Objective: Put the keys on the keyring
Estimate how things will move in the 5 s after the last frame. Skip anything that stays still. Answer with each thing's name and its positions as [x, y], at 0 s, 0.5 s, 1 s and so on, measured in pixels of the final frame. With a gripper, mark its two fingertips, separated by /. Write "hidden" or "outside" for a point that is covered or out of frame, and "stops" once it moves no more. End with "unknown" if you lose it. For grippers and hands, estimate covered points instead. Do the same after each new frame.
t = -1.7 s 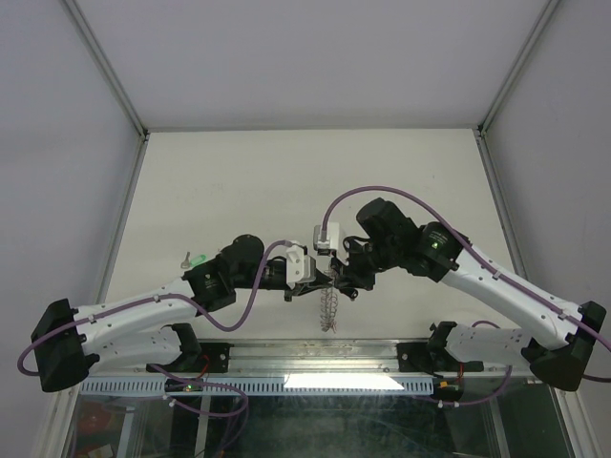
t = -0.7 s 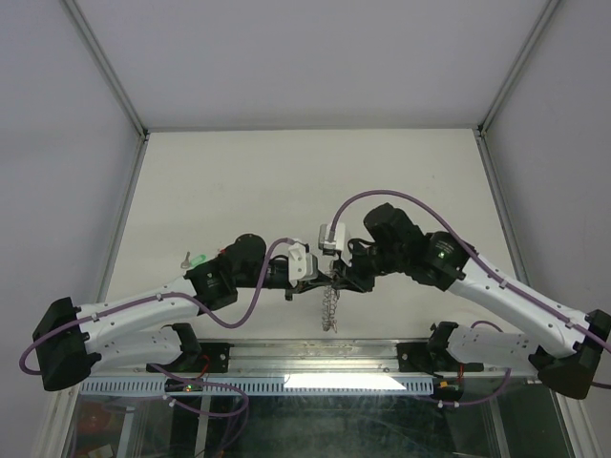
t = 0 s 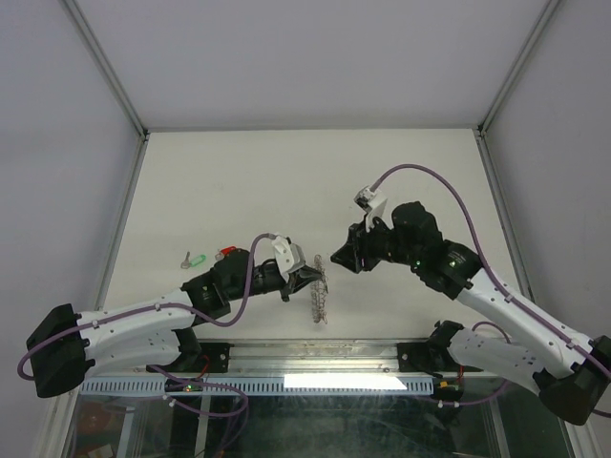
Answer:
large metal keyring with small rings: [319, 289] [320, 293] [320, 294] [318, 290] [319, 292] [317, 296] [317, 298] [317, 298] [320, 298] [326, 295] [332, 292]
robot's right gripper: [331, 257]/[338, 251] [325, 276]/[329, 271] [325, 277]/[328, 272] [324, 280]/[327, 275] [333, 275]/[336, 266] [323, 285]/[324, 276] [320, 288]/[320, 282] [318, 288]/[318, 285] [318, 287]/[318, 287] [336, 274]/[336, 274] [339, 273]/[339, 273]

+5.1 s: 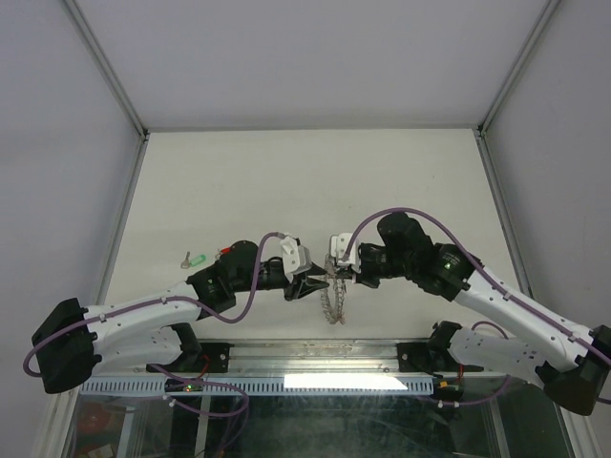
large metal keyring with small rings: [333, 291] [332, 297] [337, 291] [337, 292] [338, 293] [330, 292] [320, 290] [317, 286] [318, 282] stops
robot's left gripper: [327, 273]/[329, 283] [331, 272]/[333, 280] [333, 275]/[334, 282] [335, 276]/[335, 281] [339, 277]/[339, 279] [329, 280]/[330, 281] [320, 280]/[320, 281] [314, 270]/[315, 271] [315, 266]/[315, 267] stops
robot's right gripper: [337, 275]/[337, 275] [334, 279]/[334, 279] [335, 277]/[335, 277] [336, 276]/[336, 276] [338, 275]/[338, 275] [339, 269]/[341, 259] [336, 259]/[340, 253] [327, 268]/[330, 264] [323, 265]/[325, 262] stops

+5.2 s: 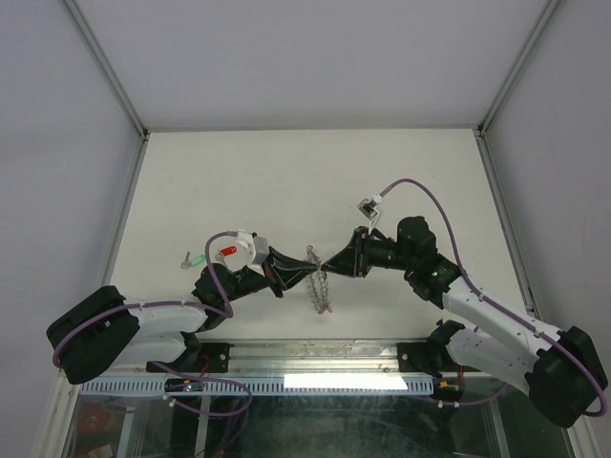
large metal keyring with small rings: [318, 281] [318, 281] [319, 281] [318, 281] [320, 282] [323, 285] [326, 288] [327, 291] stops
robot's left gripper: [316, 265]/[316, 266] [316, 266]/[317, 267] [316, 266]/[317, 267] [317, 267]/[317, 268] [319, 267]/[319, 268] [324, 272]/[324, 273] [328, 275]/[328, 276] [329, 276]/[329, 277] [329, 276]/[329, 277] [331, 265]/[332, 275] [326, 269]/[326, 278]
robot's right gripper: [322, 266]/[323, 264] [322, 266]/[322, 266] [322, 268]/[322, 268] [322, 270]/[322, 270] [333, 257]/[337, 251] [338, 275]/[339, 264] [332, 274]/[333, 265] [331, 282]/[331, 277] [329, 279]/[329, 279] [333, 276]/[333, 276] [337, 280]/[337, 280]

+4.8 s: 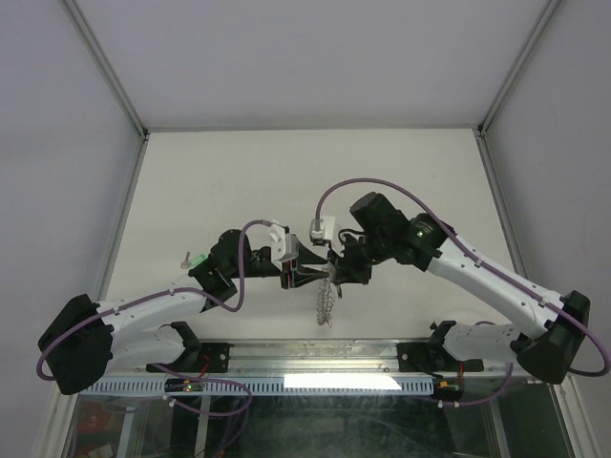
large metal keyring with small rings: [327, 294] [328, 295] [330, 297] [327, 295] [330, 294] [330, 293] [328, 293] [324, 294] [322, 288] [321, 283] [322, 283]
robot's left gripper: [328, 263]/[329, 274] [326, 269]/[327, 280] [327, 270]/[327, 280] [328, 270]/[328, 280] [329, 270]/[329, 282] [334, 269]/[334, 278] [335, 275]/[335, 276] [330, 280]/[330, 281] [322, 272]/[323, 273] [322, 268]/[322, 269] [321, 267]/[322, 268]
robot's right gripper: [335, 281]/[335, 281] [337, 281]/[337, 281] [337, 283]/[337, 283] [339, 282]/[339, 282] [340, 281]/[340, 281] [337, 278]/[337, 278] [337, 277]/[337, 277] [334, 265]/[338, 258] [332, 269]/[339, 264] [325, 268]/[329, 266] [327, 266]/[327, 266]

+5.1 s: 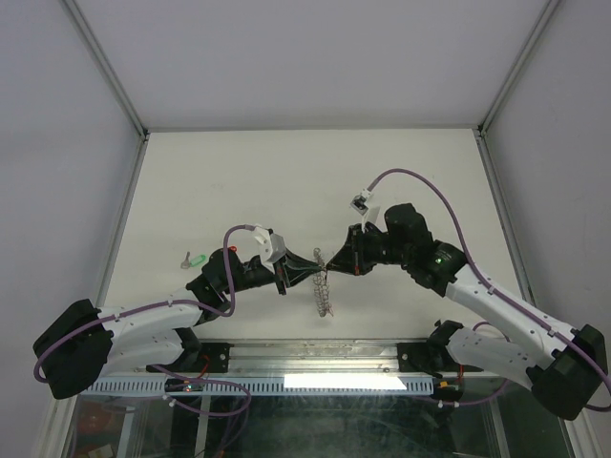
large metal keyring with small rings: [322, 282] [319, 281] [321, 283] [323, 287] [325, 294] stops
robot's left gripper: [321, 266]/[322, 267] [321, 266]/[322, 267] [321, 266]/[322, 267] [323, 273]/[323, 275] [326, 279]/[327, 280] [327, 281]/[327, 282] [329, 276]/[329, 282] [327, 272]/[328, 282] [328, 271]/[329, 281] [333, 274]/[333, 283] [333, 278]/[333, 285]
robot's right gripper: [327, 265]/[327, 265] [326, 268]/[326, 268] [332, 259]/[337, 256] [338, 271]/[341, 262] [332, 283]/[333, 274] [326, 287]/[326, 282] [328, 282]/[328, 282] [338, 277]/[338, 277] [338, 282]/[338, 282] stops

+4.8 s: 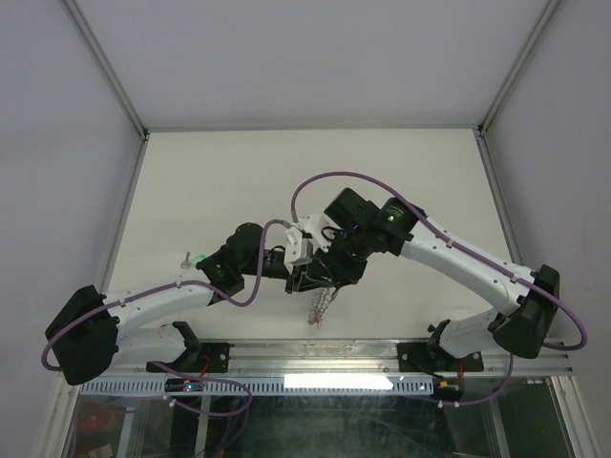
large metal keyring with small rings: [324, 295] [326, 294] [328, 295] [316, 294] [312, 282] [312, 280] [314, 280] [316, 281] [313, 282] [310, 284] [315, 283]
robot's left gripper: [334, 277]/[333, 284] [333, 279]/[333, 282] [332, 278]/[332, 279] [319, 276]/[320, 277] [313, 264]/[313, 265] stops
robot's right gripper: [336, 285]/[336, 285] [337, 284]/[337, 284] [335, 281]/[337, 277] [340, 256]/[347, 252] [325, 258]/[330, 257] [322, 260]/[324, 260] [319, 265]/[321, 264] [319, 266]/[319, 266] [320, 269]/[320, 269] [317, 272]/[317, 272] [331, 257]/[336, 250]

